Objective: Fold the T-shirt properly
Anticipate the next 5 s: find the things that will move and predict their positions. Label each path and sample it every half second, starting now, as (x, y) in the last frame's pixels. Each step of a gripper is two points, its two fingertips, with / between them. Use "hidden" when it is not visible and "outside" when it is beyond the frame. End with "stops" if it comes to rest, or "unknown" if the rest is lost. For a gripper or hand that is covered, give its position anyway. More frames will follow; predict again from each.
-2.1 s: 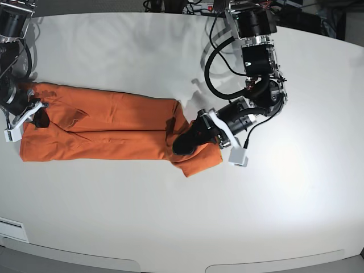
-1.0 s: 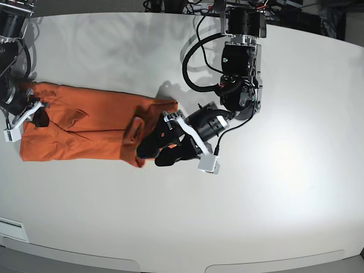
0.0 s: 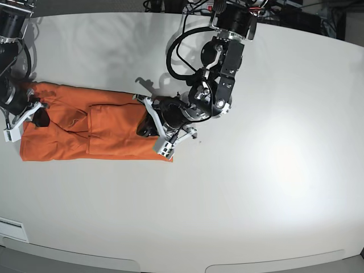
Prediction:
orange T-shirt: (94, 125) (96, 125) (100, 125) (100, 126) (100, 125) (89, 120) (58, 126) (83, 133) (98, 133) (126, 127) (146, 121)
robot's left gripper: (141, 136)/(141, 135) (160, 131)/(159, 131) (166, 133)/(166, 133) (167, 134)/(166, 133) (165, 133)/(165, 133) (169, 147)/(168, 146) (203, 152)/(203, 152) (199, 132)/(199, 132) (198, 133)/(197, 132) stops
robot's right gripper: (52, 123)/(52, 123) (27, 155)/(15, 156) (30, 122)/(21, 119) (55, 122)/(49, 119) (61, 116)/(60, 116) (42, 118)/(40, 118) (11, 144)/(9, 144) (59, 152)/(57, 153) (100, 145)/(99, 146) (167, 113)/(158, 124) (187, 122)/(180, 137)

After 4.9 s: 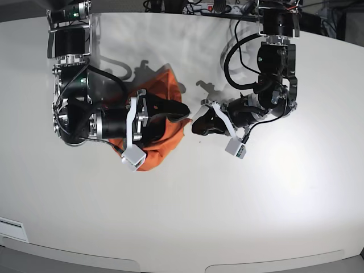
orange T-shirt: (145, 121) (150, 120) (149, 120) (149, 119) (152, 119) (153, 120) (153, 120) (154, 121) (151, 122) (154, 117) (163, 117)
robot's left gripper: (196, 133)/(195, 132) (196, 136)/(195, 136) (218, 146)/(218, 146) (219, 145)/(218, 145) (219, 146)/(218, 145) (218, 146)/(218, 145) (228, 130)/(228, 129) (163, 90)/(163, 90) (164, 103)/(164, 103) (196, 103)/(196, 103) (207, 133)/(207, 132)
robot's right gripper: (187, 115)/(180, 129) (190, 112)/(182, 127) (180, 135)/(172, 150) (162, 138)/(157, 144) (178, 147)/(176, 149) (216, 147)/(204, 159) (204, 183)/(199, 189) (154, 183)/(154, 184) (147, 160)/(146, 161) (104, 138)/(103, 139) (111, 122)/(110, 123)

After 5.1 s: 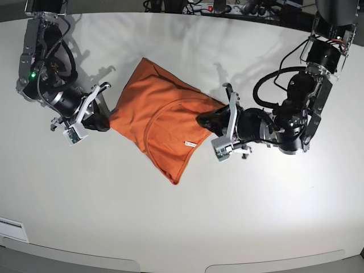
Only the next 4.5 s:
orange T-shirt: (165, 118) (166, 118) (160, 119) (154, 120) stops
robot's left gripper: (202, 124)/(202, 123) (206, 89)/(206, 88) (201, 127)/(200, 127) (198, 142)/(197, 142) (218, 142)/(218, 141) (233, 75)/(233, 74) outside outside outside (230, 1)/(229, 1)
robot's right gripper: (111, 128)/(110, 129) (123, 138)/(123, 139) (118, 100)/(117, 100) (124, 79)/(123, 79) (100, 94)/(99, 95) (62, 48)/(62, 48) outside outside outside outside

